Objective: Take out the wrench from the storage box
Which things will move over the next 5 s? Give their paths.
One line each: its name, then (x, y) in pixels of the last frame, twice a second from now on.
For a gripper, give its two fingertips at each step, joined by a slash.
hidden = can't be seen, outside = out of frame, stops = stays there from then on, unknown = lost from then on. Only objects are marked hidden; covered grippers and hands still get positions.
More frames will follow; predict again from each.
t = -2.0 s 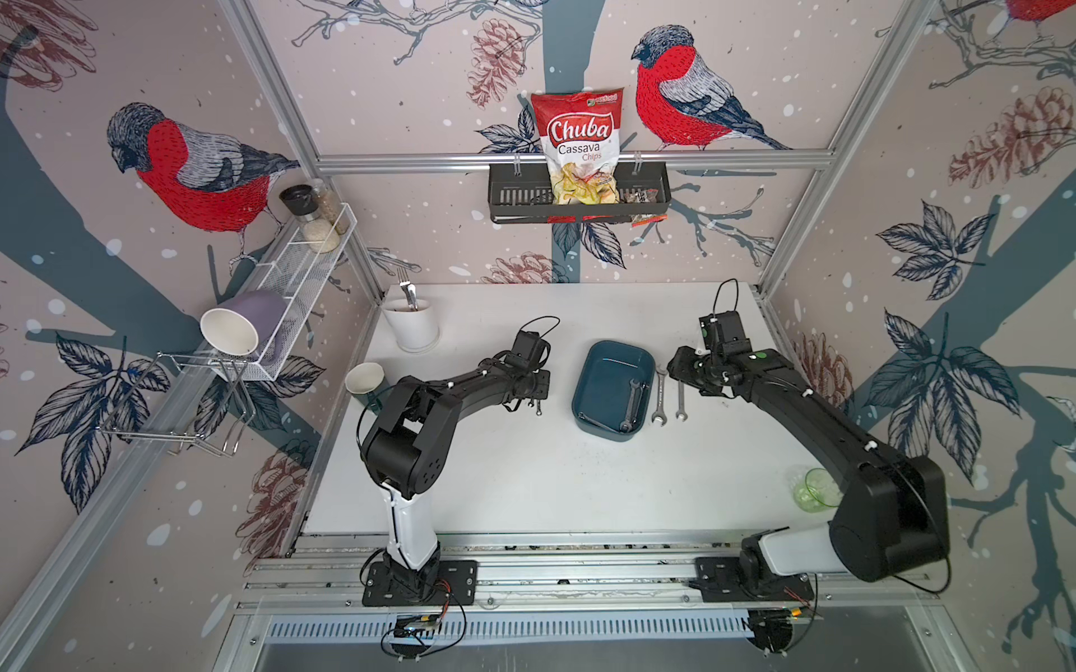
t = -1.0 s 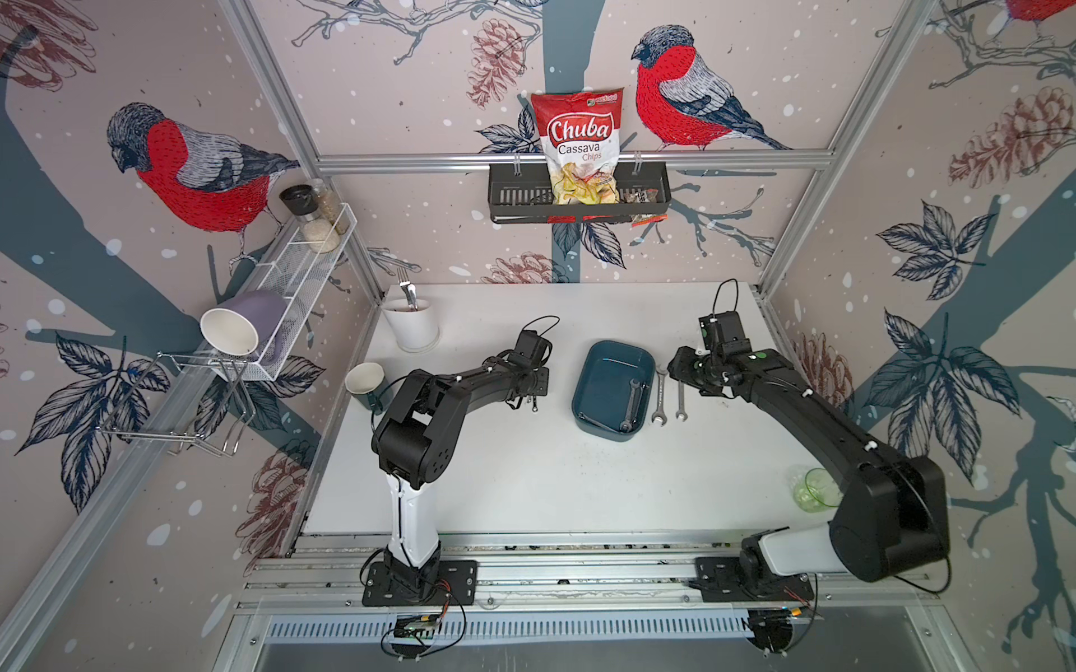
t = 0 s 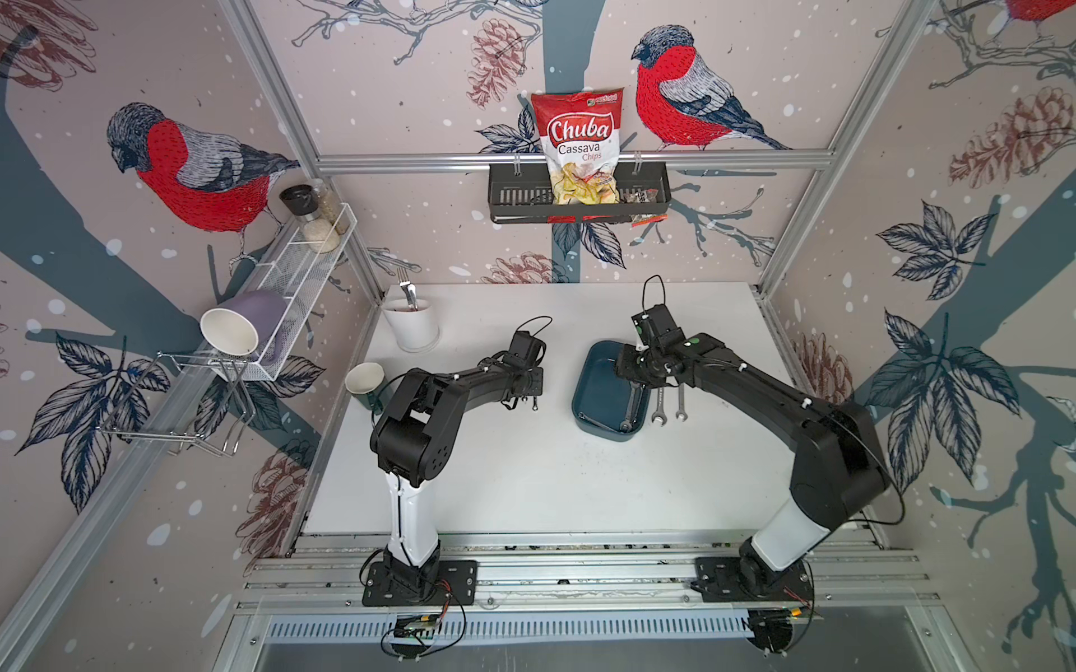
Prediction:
medium silver wrench: (630, 405) (630, 405) (630, 405) (630, 405) (628, 404) (622, 402) (620, 400) (615, 398) stops
left gripper: (525, 393)/(536, 393) (520, 386)/(532, 386) (557, 394)/(569, 397) (571, 398)/(583, 401) stops
right gripper: (619, 370)/(627, 376) (613, 374)/(624, 378) (612, 380)/(624, 385) (614, 381)/(626, 386) (613, 382)/(625, 386) (607, 386)/(619, 388) (604, 389)/(617, 391) stops

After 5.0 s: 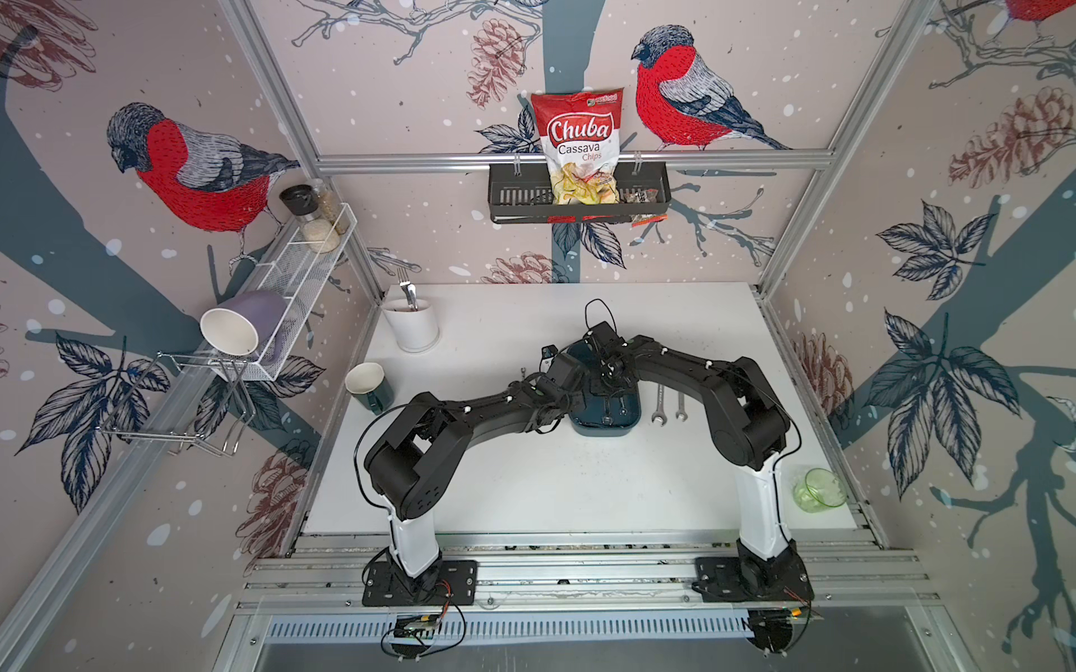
medium silver wrench: (607, 396) (607, 386) (615, 375) (649, 376) (641, 386) stops
small silver wrench: (622, 396) (620, 395) (619, 395) (607, 392) (604, 391) (603, 391) (602, 391) (602, 391) (602, 391) (600, 390) (594, 386)
left gripper: (570, 403)/(577, 403) (568, 403)/(575, 403) (567, 403)/(573, 403) (555, 400)/(562, 400) (551, 400)/(558, 400) (550, 399)/(559, 399) (549, 393)/(561, 395) (567, 385)/(579, 388) (592, 392)/(604, 395) (593, 397)/(606, 398) (585, 393)/(597, 395)
right gripper: (604, 391)/(610, 391) (604, 378)/(610, 378) (612, 365)/(619, 365) (646, 369)/(652, 369) (639, 380)/(646, 380) (635, 381)/(643, 381) (635, 376)/(646, 377) (634, 367)/(644, 372) (627, 370)/(636, 379) stops

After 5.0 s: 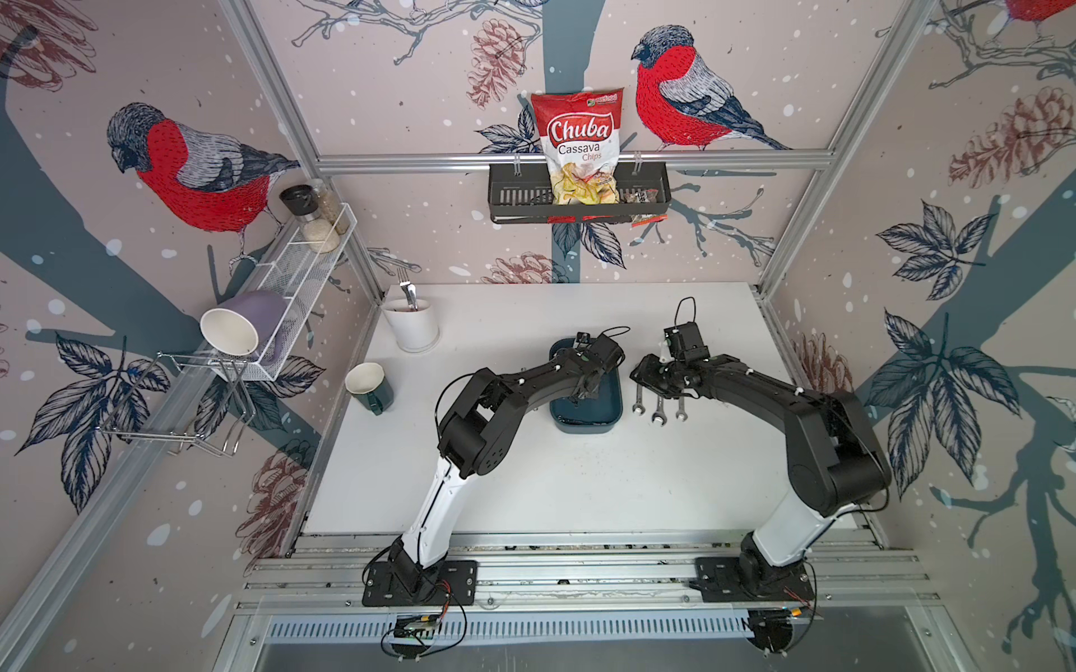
small silver wrench: (594, 386) (582, 383) (580, 385) (580, 386) (580, 387) (580, 388) (582, 389) (577, 386) (561, 375) (544, 365) (508, 375)
left gripper: (585, 393)/(597, 395) (575, 388)/(587, 391) (578, 390)/(590, 395) (580, 391)/(592, 396) (580, 388)/(592, 393) (580, 384)/(592, 389) (581, 391)/(590, 395) (577, 386)/(582, 389) (561, 376)/(567, 379) (544, 367)/(551, 369) (506, 376)/(513, 376)

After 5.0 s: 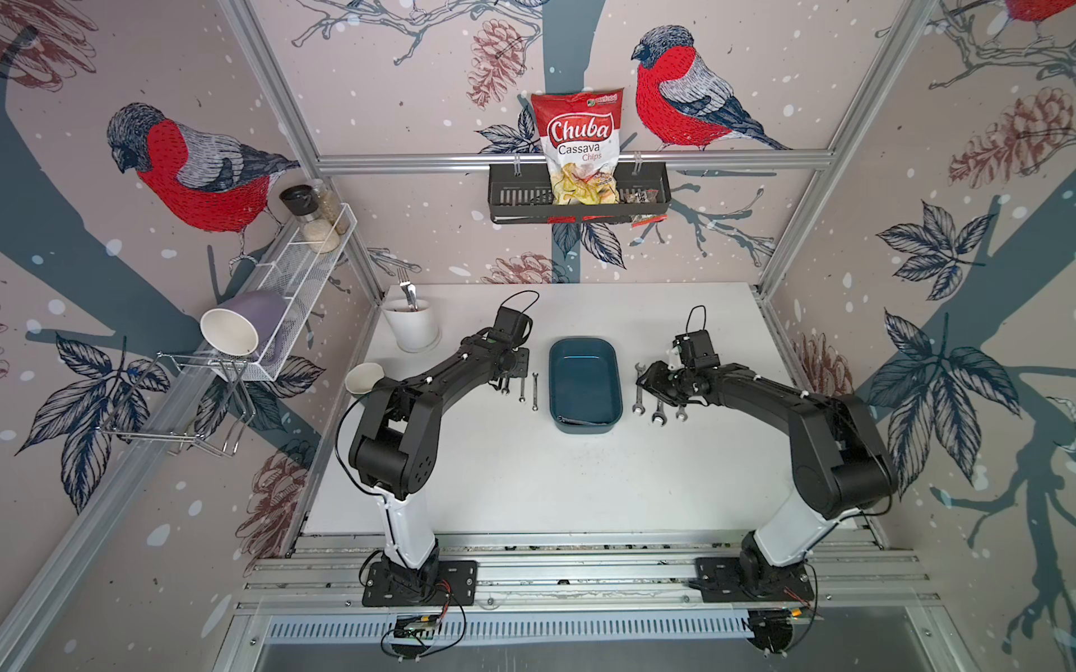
teal storage box: (585, 385) (585, 385) (585, 385) (585, 385) (588, 389) (594, 411) (591, 419) (590, 409) stops
thin silver wrench: (578, 422) (578, 422) (578, 422) (578, 422) (580, 425) (595, 429) (596, 409) (591, 385) (589, 381) (588, 380) hidden
left gripper: (506, 376)/(513, 376) (501, 388)/(508, 388) (499, 386)/(511, 388) (545, 396)/(557, 396) (553, 395)/(560, 395) (555, 402)/(561, 402) (551, 410)/(558, 410) (551, 407)/(560, 407) (556, 397)/(567, 400) (578, 393)/(590, 400) (583, 396)/(594, 403)

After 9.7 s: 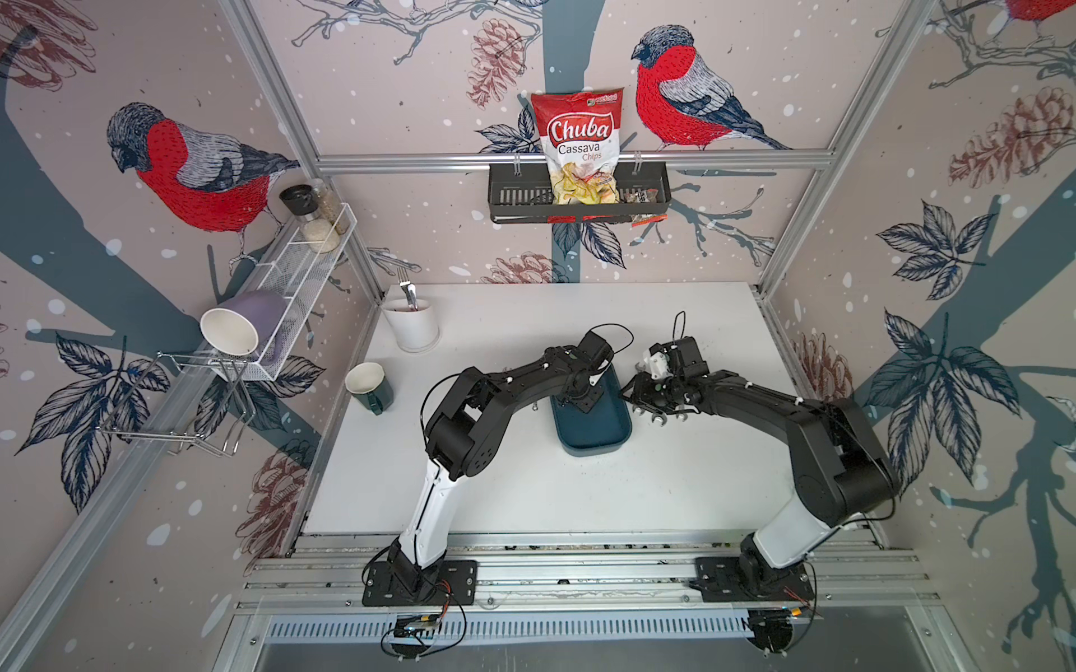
left gripper: (577, 400)/(587, 407) (577, 394)/(587, 400) (577, 388)/(588, 394) (577, 381)/(588, 388) (578, 398)/(588, 405) (559, 389)/(571, 395) (531, 393)/(543, 395) (540, 400)/(551, 402) (550, 402)/(559, 403) stops
right gripper: (619, 391)/(624, 396) (619, 391)/(624, 396) (620, 391)/(625, 396) (620, 391)/(625, 396) (620, 391)/(627, 398) (616, 369)/(624, 379) (582, 384)/(593, 392) stops

